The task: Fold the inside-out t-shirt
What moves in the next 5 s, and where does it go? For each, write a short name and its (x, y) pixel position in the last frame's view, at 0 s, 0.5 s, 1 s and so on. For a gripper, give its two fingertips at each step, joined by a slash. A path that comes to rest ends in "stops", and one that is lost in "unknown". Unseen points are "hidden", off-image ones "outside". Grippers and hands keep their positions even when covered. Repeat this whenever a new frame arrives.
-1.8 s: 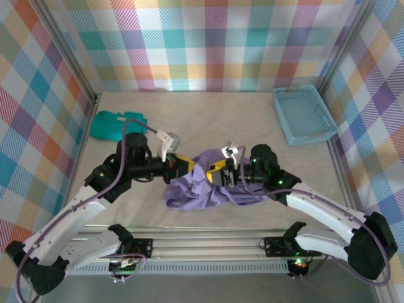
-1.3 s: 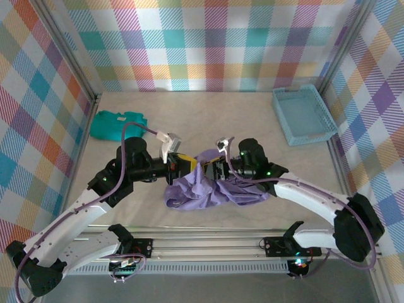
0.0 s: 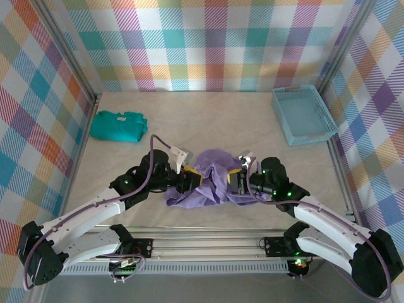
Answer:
robot's left gripper: (197, 173)/(203, 177) (204, 177)/(213, 182) (213, 183)/(213, 183) (206, 180)/(207, 180) (196, 172)/(198, 173) (175, 171)/(185, 175) (191, 177)/(191, 177) (191, 180)/(191, 180) (190, 177)/(190, 177) (190, 175)/(191, 175) (191, 173)/(191, 173)
robot's right gripper: (227, 174)/(228, 174) (235, 180)/(237, 179) (238, 178)/(245, 176) (218, 184)/(225, 172) (207, 181)/(207, 181) (196, 171)/(196, 171) (196, 170)/(196, 170) (207, 185)/(212, 179) (202, 197)/(210, 188) (191, 196)/(197, 190) (193, 186)/(197, 183)

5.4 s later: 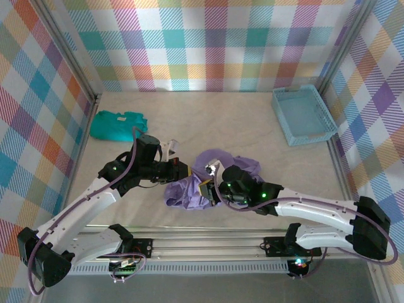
purple t-shirt: (213, 182) (212, 182) (211, 182) (211, 183) (212, 183) (218, 185) (220, 188) (220, 183) (218, 164) (209, 136) (207, 162)
robot's left gripper: (190, 172)/(190, 172) (184, 173)/(187, 173) (180, 174)/(182, 174) (176, 173)/(176, 173) (183, 181)/(183, 181) (242, 183)/(245, 184) (179, 159)/(191, 157) (173, 188)/(181, 187) (181, 139)/(181, 139) (174, 157)/(174, 157) (180, 172)/(181, 172)
robot's right gripper: (199, 186)/(200, 186) (190, 195)/(190, 195) (184, 198)/(184, 197) (182, 205)/(183, 202) (193, 196)/(196, 190) (259, 141)/(267, 143) (220, 157)/(232, 154) (204, 160)/(211, 156) (220, 111)/(220, 111) (249, 155)/(255, 154) (212, 176)/(223, 167)

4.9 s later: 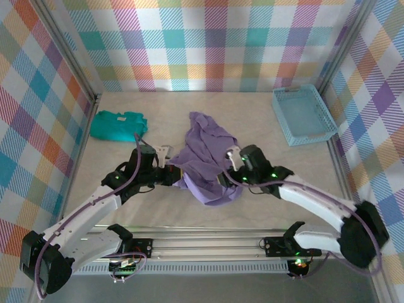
robot's left gripper: (181, 173)/(182, 173) (173, 174)/(173, 174) (166, 175)/(166, 175) (166, 175)/(166, 175) (169, 177)/(179, 178) (182, 162)/(199, 170) (191, 154)/(200, 159) (197, 155)/(197, 155) (200, 163)/(200, 163) (177, 156)/(183, 157) (171, 166)/(182, 168)
robot's right gripper: (220, 175)/(231, 168) (206, 173)/(210, 169) (203, 166)/(206, 163) (203, 168)/(204, 167) (202, 159)/(202, 159) (202, 163)/(202, 162) (205, 162)/(205, 162) (211, 160)/(215, 156) (205, 166)/(209, 160) (201, 168)/(201, 167) (199, 162)/(199, 162)

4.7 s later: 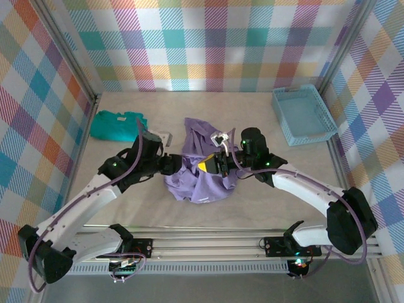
purple t-shirt: (204, 163) (204, 164) (205, 164) (205, 165) (206, 167) (206, 170) (208, 176) stops
robot's left gripper: (167, 158)/(179, 160) (179, 171)/(190, 171) (190, 168)/(192, 168) (187, 157)/(187, 157) (191, 162)/(191, 162) (177, 156)/(181, 158) (166, 157)/(175, 161) (184, 167)/(193, 169) (188, 162)/(196, 167) (195, 163)/(196, 164) (192, 156)/(192, 156)
robot's right gripper: (199, 165)/(199, 165) (199, 161)/(200, 161) (203, 161)/(203, 161) (209, 163)/(211, 160) (201, 167)/(201, 166) (204, 165)/(204, 164) (202, 163)/(202, 163) (203, 160)/(203, 160) (203, 160)/(203, 160) (204, 162)/(205, 162) (205, 166)/(210, 159)

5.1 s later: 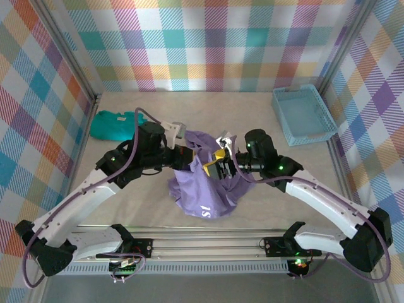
robot's left gripper: (194, 154)/(194, 154) (196, 161)/(196, 161) (191, 155)/(195, 154) (192, 162)/(200, 165) (193, 164)/(200, 168) (196, 166)/(196, 166) (201, 164)/(201, 164) (199, 158)/(199, 158) (197, 158)/(197, 158) (185, 149)/(185, 149) (173, 157)/(184, 157)
robot's right gripper: (204, 167)/(211, 158) (195, 175)/(202, 165) (202, 164)/(202, 164) (204, 162)/(204, 162) (204, 162)/(204, 162) (208, 163)/(209, 161) (216, 162)/(223, 155) (206, 175)/(209, 170) (201, 169)/(202, 169) (206, 169)/(206, 168) (197, 165)/(197, 164)

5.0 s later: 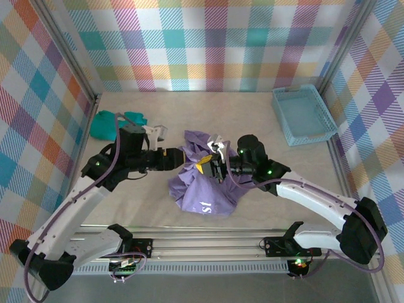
robot's left gripper: (173, 157)/(184, 157) (188, 155)/(189, 155) (191, 154)/(191, 154) (177, 145)/(178, 145) (188, 148)/(188, 148) (189, 149)/(189, 149) (173, 141)/(174, 141) (159, 155)/(171, 154) (176, 157)/(183, 158) (188, 154)/(188, 154) (191, 164)/(191, 164)
robot's right gripper: (197, 165)/(197, 164) (198, 165)/(199, 165) (211, 165)/(211, 164) (218, 162)/(218, 161) (215, 165)/(219, 159) (199, 169)/(205, 158) (194, 159)/(195, 159) (189, 154)/(189, 154) (190, 153)/(190, 153) (216, 152)/(216, 151) (216, 159)/(220, 156)

